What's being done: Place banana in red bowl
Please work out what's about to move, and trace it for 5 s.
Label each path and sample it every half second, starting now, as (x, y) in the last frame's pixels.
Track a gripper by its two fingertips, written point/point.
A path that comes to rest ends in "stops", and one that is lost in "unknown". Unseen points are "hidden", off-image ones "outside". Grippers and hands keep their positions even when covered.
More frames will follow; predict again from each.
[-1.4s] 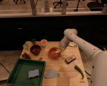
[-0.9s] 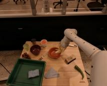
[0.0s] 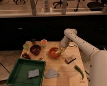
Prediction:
yellow banana: (60, 51) (60, 51) (60, 52) (58, 53) (56, 53) stops
robot's right gripper: (62, 53)/(59, 51) (62, 54)/(58, 50) (62, 55)/(58, 50) (65, 56)/(57, 49) (66, 56)/(59, 49) stops

